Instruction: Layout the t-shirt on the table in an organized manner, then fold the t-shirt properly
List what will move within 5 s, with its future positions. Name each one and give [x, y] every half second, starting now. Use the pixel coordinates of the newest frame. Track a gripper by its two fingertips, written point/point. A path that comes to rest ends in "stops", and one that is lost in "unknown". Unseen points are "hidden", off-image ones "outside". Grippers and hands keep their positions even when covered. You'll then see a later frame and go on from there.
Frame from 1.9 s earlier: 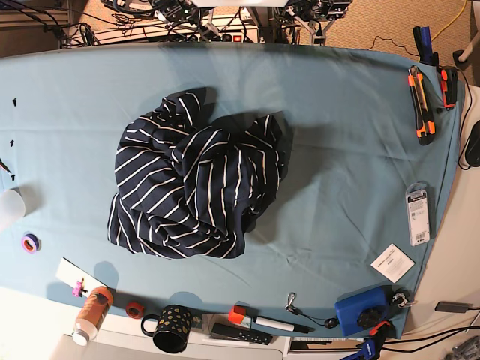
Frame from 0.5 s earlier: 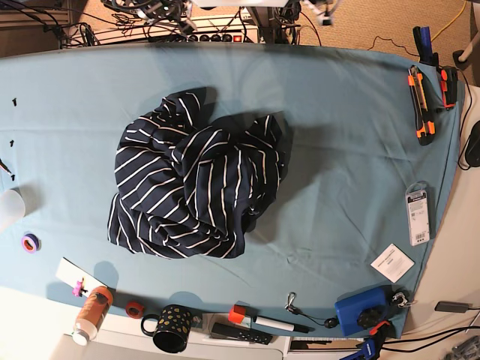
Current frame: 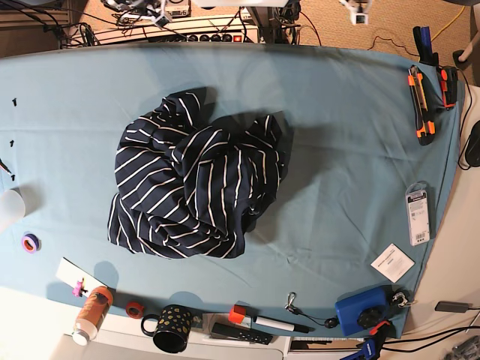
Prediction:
navy striped t-shirt: [193, 182] [193, 182] [193, 182] [193, 182] [193, 182] [194, 183] [195, 183] [184, 195] [157, 177] stops
robot's left gripper: [348, 4]/[348, 4] outside outside [418, 45]/[417, 45] [408, 102]/[398, 100] [418, 107]/[389, 101] [420, 119]/[390, 114] [421, 122]/[391, 117] [324, 126]/[295, 107] [229, 132]/[203, 112] [234, 157]/[209, 141]
robot's right gripper: outside outside [151, 6]/[150, 7] [134, 62]/[133, 62] [122, 112]/[117, 115] [155, 109]/[137, 118] [192, 119]/[179, 127] [131, 175]/[127, 176] [81, 171]/[77, 171] [81, 168]/[78, 168] [80, 163]/[76, 163]

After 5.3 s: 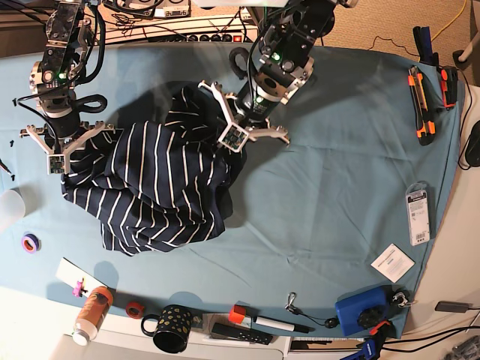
navy striped t-shirt: [157, 177] [168, 183] [195, 194] [221, 205] [219, 200] [218, 199] [217, 201] [216, 202] [216, 202] [214, 207] [226, 209]
robot's left gripper: [223, 153]/[220, 151] [289, 202]/[287, 201] [368, 229]/[366, 228] [371, 249]/[367, 248] [398, 257]/[363, 250] [366, 221]/[337, 203] [336, 184]/[306, 167] [304, 164]/[274, 150] [301, 149]/[271, 138] [286, 152]/[285, 152] [373, 191]/[372, 191]
robot's right gripper: [80, 158]/[77, 158] [74, 189]/[70, 189] [88, 237]/[86, 236] [93, 250]/[90, 249] [108, 251]/[99, 249] [118, 243]/[109, 242] [115, 257]/[106, 257] [94, 258]/[85, 258] [67, 220]/[58, 217] [88, 172]/[79, 171] [96, 167]/[87, 167]

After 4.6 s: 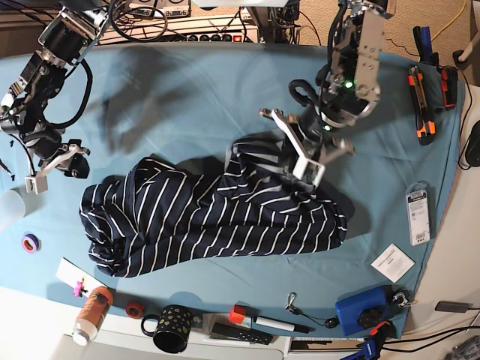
navy striped t-shirt: [214, 209] [229, 209] [247, 193] [258, 187] [259, 187] [247, 182] [235, 178] [224, 173] [221, 162] [222, 153] [221, 157]
robot's left gripper: [285, 165]/[284, 164] [391, 183]/[390, 183] [422, 152]/[421, 152] [411, 125]/[410, 125] [411, 124]/[410, 124] [411, 124]/[410, 124] [411, 125]/[410, 125] [411, 125]/[410, 125] [410, 96]/[409, 96] [393, 47]/[392, 47] [372, 121]/[371, 120]
robot's right gripper: [90, 169]/[82, 169] [96, 168]/[88, 167] [135, 170]/[127, 172] [165, 179]/[156, 182] [140, 206]/[139, 206] [65, 210]/[64, 210] [67, 190]/[66, 190] [31, 143]/[31, 143] [35, 119]/[34, 118] [47, 98]/[47, 98] [41, 136]/[41, 136]

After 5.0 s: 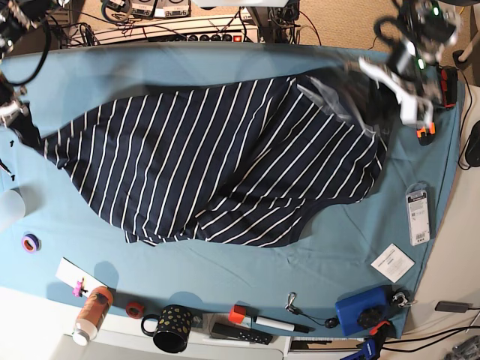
navy striped t-shirt: [221, 157] [219, 187] [222, 228] [226, 268] [230, 295] [239, 269] [244, 244] [244, 209] [237, 170] [234, 155] [234, 155]
robot's left gripper: [372, 121]/[371, 120] [380, 235]/[379, 235] outside outside outside [371, 258]/[370, 257] [404, 196]/[403, 196] [412, 115]/[411, 115] [393, 60]/[392, 60] [387, 41]/[386, 40] [396, 44]/[379, 38]
robot's right gripper: [41, 136]/[41, 136] [65, 233]/[64, 233] [50, 357]/[49, 357] outside outside [59, 305]/[59, 305] [76, 238]/[76, 238] [66, 169]/[65, 169] [43, 132]/[43, 131] [43, 106]/[43, 106] [49, 106]/[43, 106]

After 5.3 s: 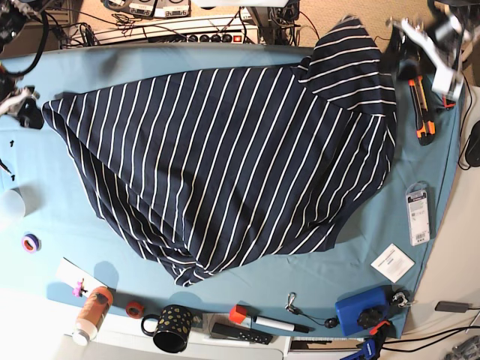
navy striped t-shirt: [234, 155] [234, 155] [234, 155] [234, 155] [234, 155] [234, 156] [234, 157] [234, 157] [240, 163] [245, 169] [246, 169]
robot's left gripper: [400, 87]/[383, 79] [376, 183]/[356, 172] [349, 260]/[333, 254] [336, 250]/[321, 244] [332, 269]/[331, 269] [342, 270]/[324, 261] [331, 240]/[314, 234] [338, 261]/[337, 261] [373, 276]/[372, 276] [373, 273]/[354, 273] [418, 290]/[400, 291]
robot's right gripper: [45, 121]/[39, 121] [85, 144]/[79, 145] [104, 136]/[97, 139] [104, 136]/[97, 139] [102, 135]/[95, 138] [103, 137]/[95, 140] [103, 137]/[95, 140] [103, 137]/[95, 139] [99, 150]/[91, 152] [83, 193]/[76, 193] [124, 205]/[117, 206]

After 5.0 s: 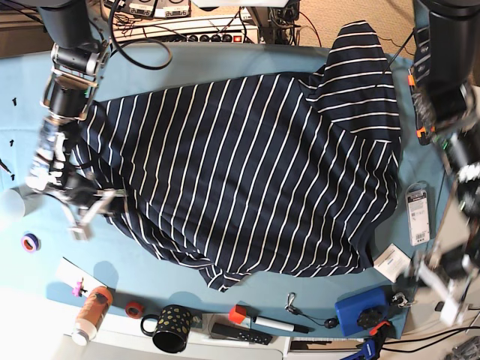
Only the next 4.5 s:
navy striped t-shirt: [246, 169] [246, 169] [246, 169] [246, 169] [246, 169] [246, 169] [245, 168] [244, 167] [242, 164] [236, 155]
robot's left gripper: [418, 290]/[400, 291] [414, 207]/[399, 205] [366, 146]/[350, 137] [383, 131]/[365, 124] [396, 133]/[377, 128] [395, 128]/[379, 126] [383, 99]/[383, 99] [386, 87]/[385, 87] [386, 87]/[385, 87] [376, 63]/[375, 63]
robot's right gripper: [124, 205]/[117, 206] [110, 203]/[110, 203] [82, 188]/[81, 188] [90, 183]/[89, 183] [102, 190]/[94, 189] [71, 187]/[66, 184] [68, 137]/[64, 135] [68, 113]/[62, 111] [77, 105]/[71, 103] [57, 101]/[56, 101]

